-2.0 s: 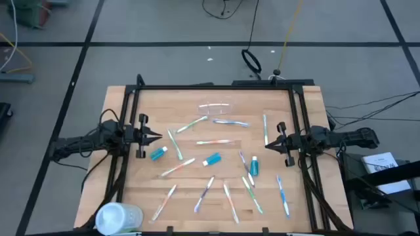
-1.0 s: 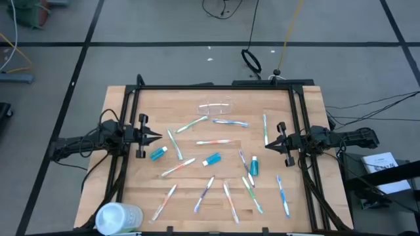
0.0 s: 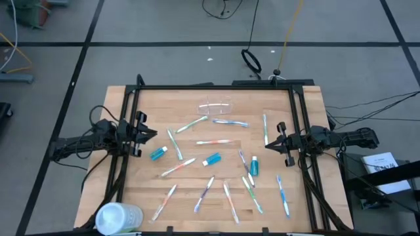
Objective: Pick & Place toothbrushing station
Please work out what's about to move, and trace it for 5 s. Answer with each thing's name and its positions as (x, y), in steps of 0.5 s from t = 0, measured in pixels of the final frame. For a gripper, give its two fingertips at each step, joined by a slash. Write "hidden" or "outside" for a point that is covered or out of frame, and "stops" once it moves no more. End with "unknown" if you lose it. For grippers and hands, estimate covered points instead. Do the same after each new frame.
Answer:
robot's left gripper: (158, 133)/(158, 134) (162, 135)/(161, 136) (162, 136)/(161, 138) (161, 131)/(161, 133) (172, 128)/(172, 129) (188, 130)/(188, 131) (195, 124)/(196, 125) (199, 122)/(201, 126) (197, 119)/(199, 123) (197, 122)/(198, 124) (200, 126)/(200, 126)
robot's right gripper: (263, 149)/(263, 149) (263, 143)/(263, 143) (263, 144)/(263, 144) (269, 129)/(269, 129) (256, 127)/(256, 127) (245, 127)/(245, 127) stops

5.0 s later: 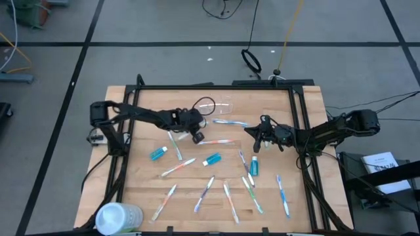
green toothbrush: (192, 130) (203, 109) (207, 93) (207, 92) (207, 94) stops
robot's left gripper: (200, 126)/(200, 126) (209, 100)/(209, 101) (211, 83)/(211, 83) (210, 93)/(211, 94) (201, 91)/(205, 95) (196, 103)/(201, 110) (178, 116)/(182, 124) (172, 117)/(176, 125) (171, 116)/(175, 124) (173, 115)/(178, 122) (174, 115)/(179, 123)
robot's right gripper: (244, 129)/(244, 129) (244, 129)/(244, 129) (244, 129)/(244, 129) (244, 129)/(244, 129) (244, 129)/(244, 129) (245, 130)/(245, 130) (244, 130)/(245, 129) (244, 130)/(247, 126) (254, 121)/(258, 118) (245, 125)/(248, 121) (234, 127)/(236, 123)

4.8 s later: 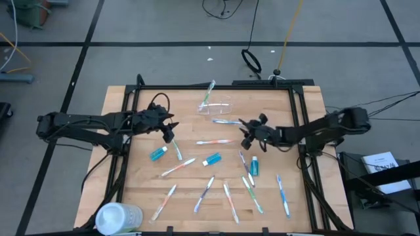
blue toothbrush: (231, 122) (231, 122) (229, 123) (226, 132) (226, 100) (229, 98) (231, 97) stops
robot's left gripper: (174, 115)/(179, 123) (174, 116)/(179, 123) (174, 116)/(179, 123) (175, 116)/(179, 123) (175, 116)/(179, 123) (175, 116)/(179, 123) (175, 116)/(179, 123) (175, 116)/(179, 123) (175, 116)/(179, 124) (177, 121)/(180, 129) (178, 129)/(180, 138)
robot's right gripper: (239, 128)/(242, 124) (236, 127)/(238, 123) (238, 127)/(239, 126) (232, 129)/(232, 129) (233, 96)/(233, 96) (240, 89)/(240, 89) (243, 89)/(243, 89) (240, 90)/(240, 90) (232, 95)/(233, 93) (230, 98)/(233, 93) (220, 141)/(221, 137)

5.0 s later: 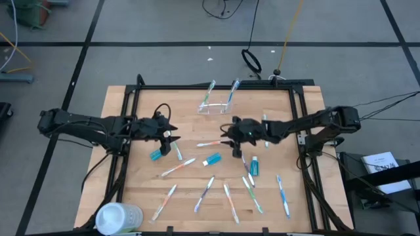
orange toothbrush: (177, 168) (177, 168) (177, 168) (177, 167) (177, 167) (180, 161) (187, 139) (194, 108) (196, 94) stops
robot's left gripper: (178, 129)/(180, 138) (180, 144)/(182, 153) (171, 165)/(173, 174) (171, 163)/(173, 172) (171, 163)/(173, 169) (169, 166)/(169, 167) (182, 141)/(182, 141) (189, 92)/(188, 92) (191, 85)/(191, 85) (200, 94)/(197, 95) (206, 91)/(202, 95)
robot's right gripper: (220, 141)/(221, 137) (229, 147)/(229, 142) (230, 150)/(230, 145) stops

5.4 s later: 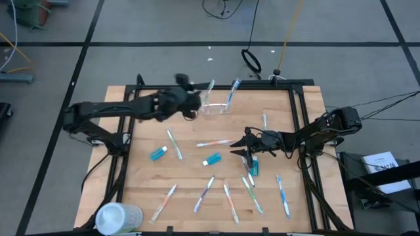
purple toothbrush: (247, 169) (247, 169) (247, 169) (247, 169) (247, 169) (246, 168) (240, 159) (220, 131) (222, 112) (224, 98) (227, 98)
robot's left gripper: (199, 84)/(200, 91) (169, 105)/(171, 112) (175, 116)/(177, 122) (177, 116)/(178, 122) (177, 115)/(178, 122) (177, 113)/(178, 120) (177, 113)/(178, 120) (178, 115)/(179, 121) (178, 117)/(179, 124) stops
robot's right gripper: (230, 151)/(230, 146) (230, 150)/(230, 145) (230, 132)/(232, 128) (206, 147)/(206, 143) (234, 159)/(237, 152) (237, 162)/(241, 157) (232, 157)/(232, 157) (216, 112)/(216, 112) (226, 83)/(226, 83) (222, 92)/(222, 92) (232, 92)/(233, 92)

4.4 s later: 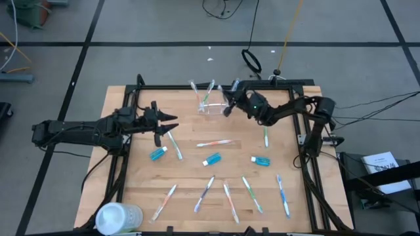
purple toothbrush: (224, 98) (227, 98) (230, 98) stops
robot's left gripper: (178, 118)/(179, 124) (178, 118)/(179, 125) (178, 118)/(179, 125) (178, 119)/(179, 126) (178, 120)/(179, 126) (175, 126)/(176, 132) (185, 127)/(186, 133) (196, 148)/(195, 154) (196, 179)/(192, 184) (201, 196)/(195, 198) (202, 200)/(196, 199)
robot's right gripper: (222, 91)/(222, 91) (232, 90)/(232, 90) (234, 96)/(235, 95) (237, 104)/(242, 100) (239, 117)/(243, 113) (234, 128)/(237, 123) (232, 134)/(234, 129) (232, 134)/(234, 129) (232, 134)/(234, 129) (232, 134)/(234, 129) (233, 144)/(234, 138)

